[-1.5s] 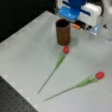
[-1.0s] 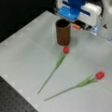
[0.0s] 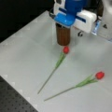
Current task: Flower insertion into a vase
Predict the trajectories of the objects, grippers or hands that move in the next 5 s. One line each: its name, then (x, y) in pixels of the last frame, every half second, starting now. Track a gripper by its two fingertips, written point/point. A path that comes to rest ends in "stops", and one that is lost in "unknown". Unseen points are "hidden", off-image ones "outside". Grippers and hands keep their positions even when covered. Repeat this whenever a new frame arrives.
red tulip with green stem: (55, 69) (55, 69) (55, 69) (55, 69) (55, 69) (55, 69) (55, 69) (55, 69) (56, 70) (59, 62) (62, 54)
gripper: (65, 28)/(79, 35) (56, 43)/(68, 51) (50, 47)/(63, 55) (51, 52)/(63, 60) (51, 58)/(62, 65) (51, 60)/(62, 68) (51, 62)/(61, 70) (51, 66)/(61, 73) (54, 69)/(58, 72) (57, 68)/(57, 69) (62, 57)/(63, 57)

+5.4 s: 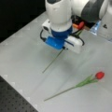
red tulip with green stem: (65, 47) (71, 32) (77, 17) (75, 4) hidden hidden hidden (71, 0) (72, 0) (72, 2) (72, 4)
gripper: (64, 48)/(65, 49) (71, 30)/(72, 31) (77, 16)/(78, 17) (77, 2)/(78, 2) outside outside outside outside outside outside outside

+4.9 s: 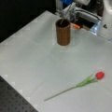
red tulip with green stem: (72, 3) (71, 7) (70, 9) (68, 11) (67, 13) stops
gripper: outside (73, 1)/(74, 1) (69, 9)/(69, 10) (66, 14)/(69, 15) (58, 13)/(69, 18) (59, 19)/(72, 25) (77, 32)/(90, 39) (78, 46)/(92, 55) (75, 56)/(89, 66) (74, 62)/(87, 71) (72, 69)/(85, 78)

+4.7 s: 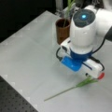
red tulip with green stem: (76, 86) (76, 86) (76, 86) (76, 86) (76, 86) (76, 86) (76, 86) (76, 85) (76, 83) (79, 76) (83, 64)
gripper: (73, 65)/(87, 74) (71, 71)/(84, 80) (70, 74)/(83, 83) (70, 75)/(83, 84) (68, 78)/(81, 87) (65, 82)/(78, 91) (66, 84)/(74, 91) (68, 87)/(70, 89) (72, 87)/(72, 88) (78, 78)/(79, 78) (81, 66)/(82, 67)

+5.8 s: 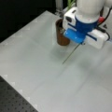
red tulip with green stem: (83, 40) (82, 33) (78, 19) (78, 15) (77, 6) (75, 1) stops
gripper: (81, 43)/(81, 43) (80, 35)/(81, 35) (76, 21)/(76, 21) (76, 17)/(76, 18) (75, 8)/(76, 8) outside/(74, 0) stops

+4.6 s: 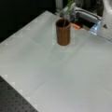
red tulip with green stem: (74, 1) (74, 1) (74, 1) (74, 1) (74, 1) (75, 2) (74, 2) (73, 1) (72, 2) stops
gripper: outside/(75, 0) outside/(75, 0) outside/(75, 0) outside/(75, 0) outside/(75, 0) (76, 3)/(77, 3) (76, 1)/(77, 1) outside outside outside outside

